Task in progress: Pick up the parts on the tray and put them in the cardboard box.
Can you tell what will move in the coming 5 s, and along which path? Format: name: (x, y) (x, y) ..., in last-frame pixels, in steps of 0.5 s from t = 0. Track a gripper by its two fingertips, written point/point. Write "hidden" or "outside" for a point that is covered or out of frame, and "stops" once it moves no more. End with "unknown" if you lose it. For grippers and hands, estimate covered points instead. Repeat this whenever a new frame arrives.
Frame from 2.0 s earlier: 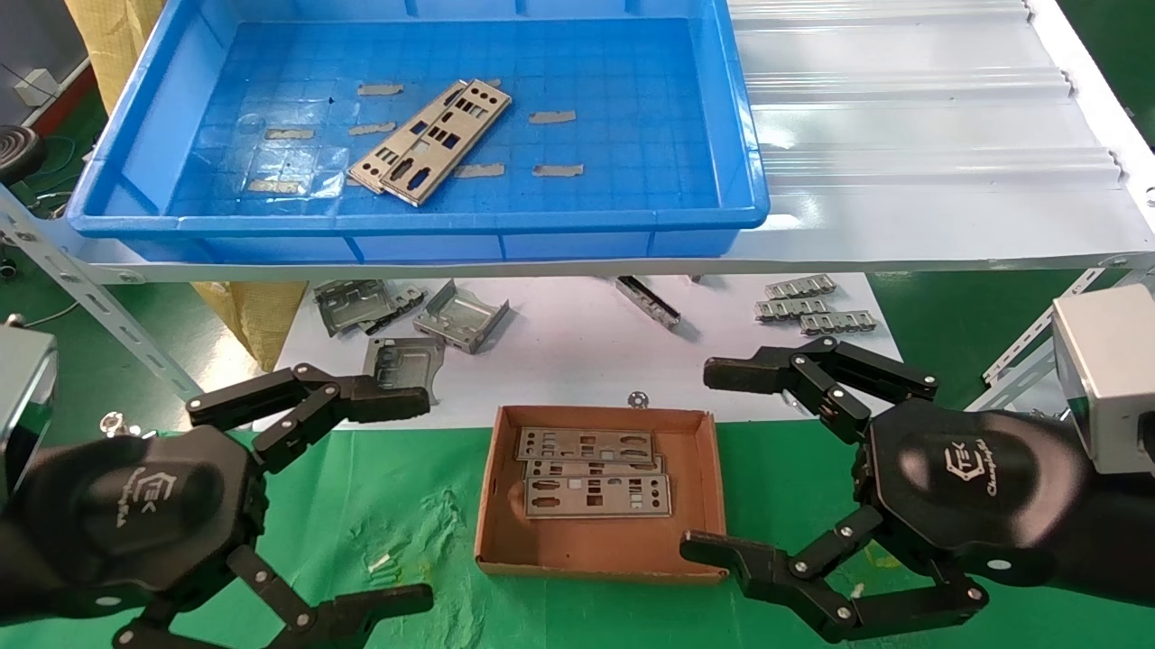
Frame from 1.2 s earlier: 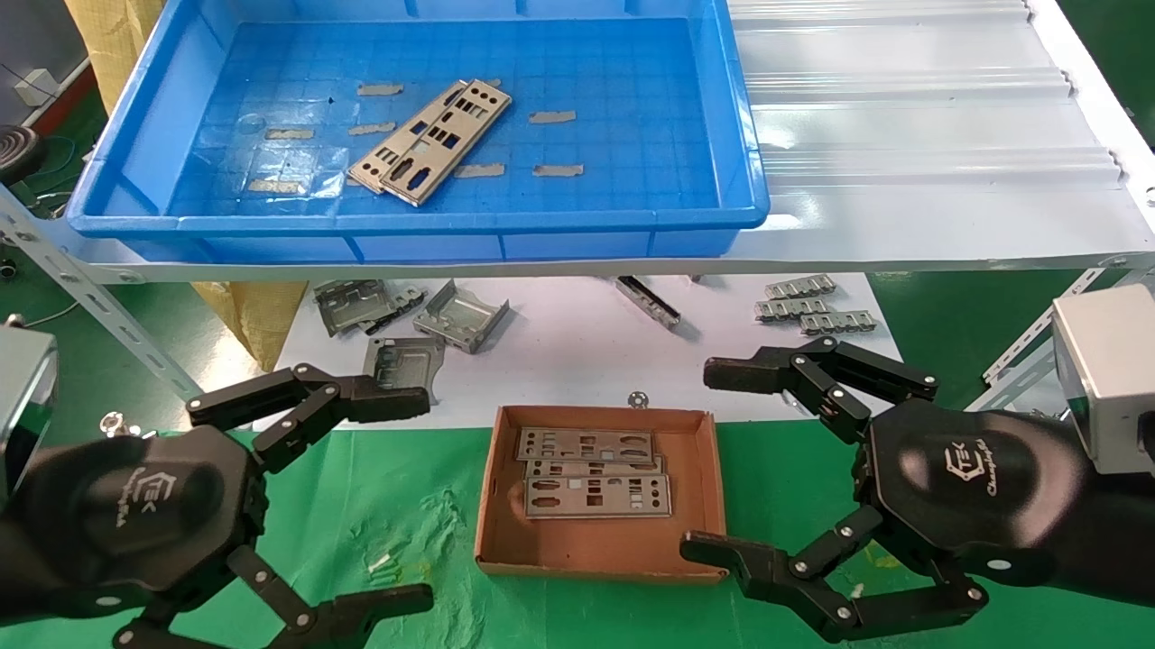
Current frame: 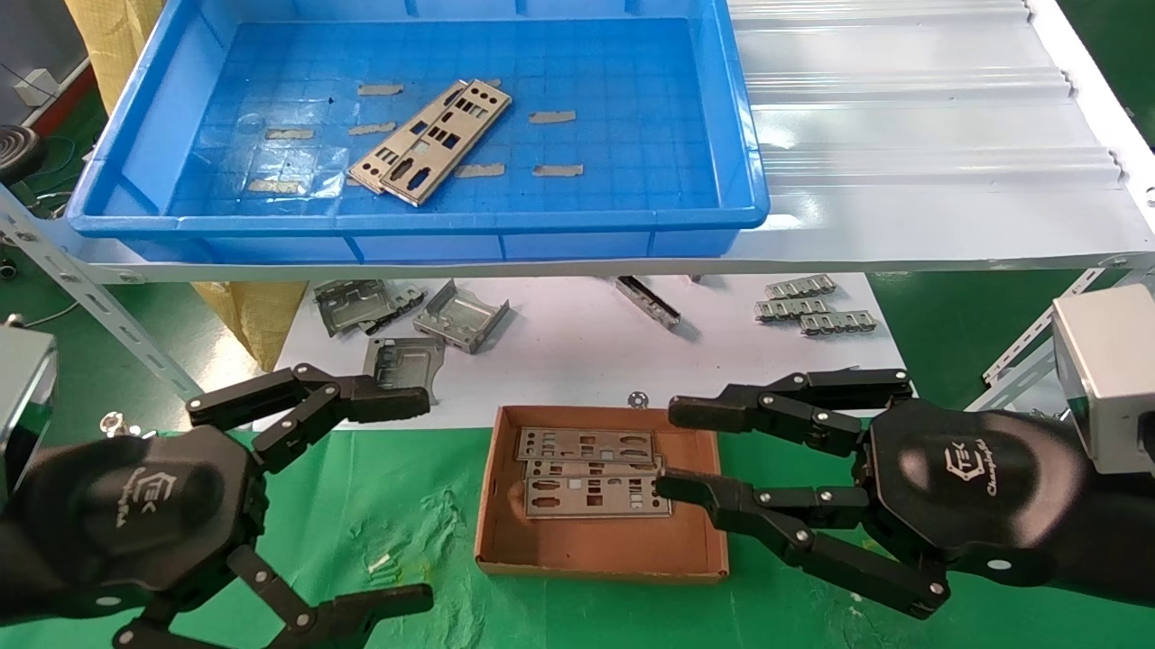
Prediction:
robot's left gripper: (405, 580)/(405, 423) (405, 580)/(405, 423) (406, 566)/(403, 412) (423, 302)/(393, 192) (463, 119)/(419, 53) (472, 120)/(422, 66) (488, 143)/(439, 91) (496, 138)/(446, 91) (501, 143)/(461, 105) (482, 135)/(460, 113) (460, 90)/(440, 72)
robot's right gripper: (731, 491)/(737, 420) (726, 463)/(728, 443) (726, 456)/(726, 449) (726, 456)/(726, 449) (726, 456)/(726, 449) (726, 457)/(727, 449) (727, 472)/(730, 436) (736, 505)/(743, 411) (749, 528)/(757, 397) stops

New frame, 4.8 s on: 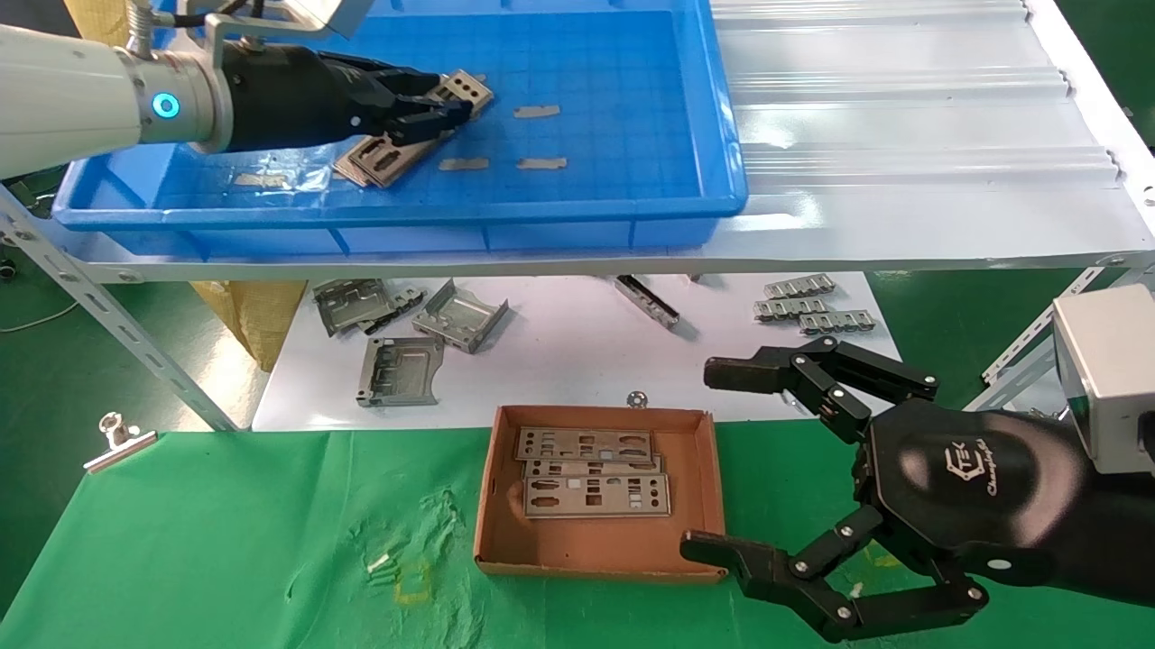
perforated metal plate: (424, 128) (447, 140) (470, 153) (499, 204) (538, 313) (576, 422) (590, 471) stops
robot's left gripper: (464, 111)/(445, 93) (465, 61)/(445, 43) (501, 72)/(484, 50) (547, 248)/(540, 216) (611, 472)/(612, 439) (624, 480)/(624, 451) (629, 485)/(630, 449) (655, 510)/(651, 441) (655, 492)/(641, 403) (621, 475)/(604, 383) (560, 457)/(541, 361)

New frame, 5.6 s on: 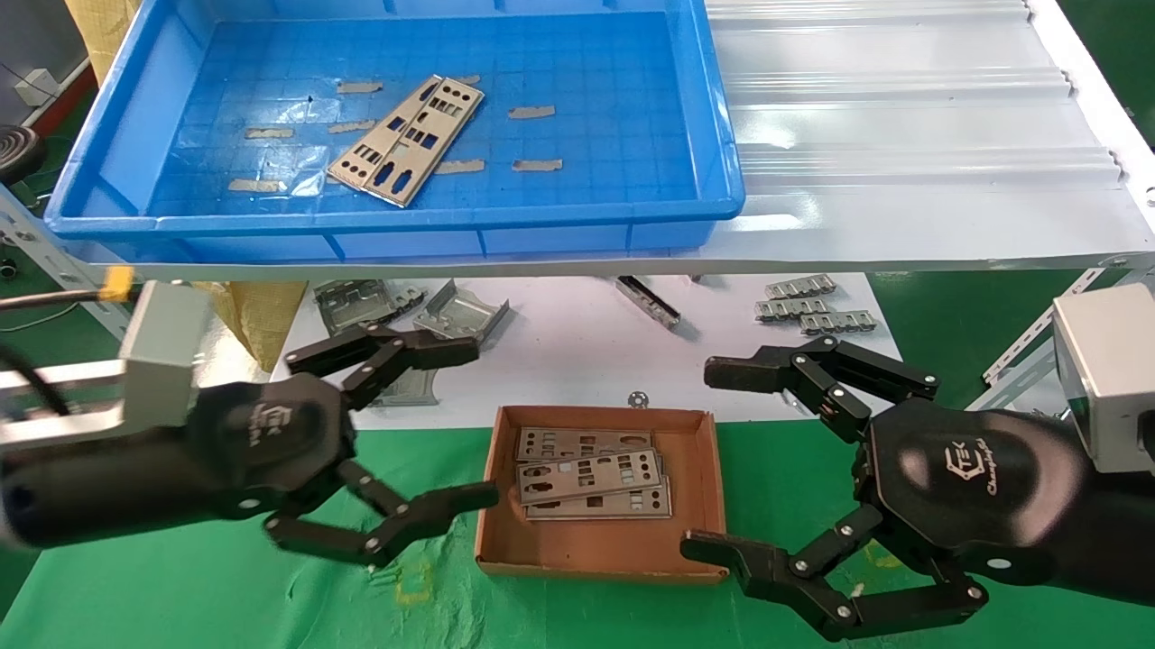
robot's left gripper: (476, 481)/(461, 366) (413, 564)/(411, 413) (399, 594)/(401, 431) (403, 584)/(404, 425) stops

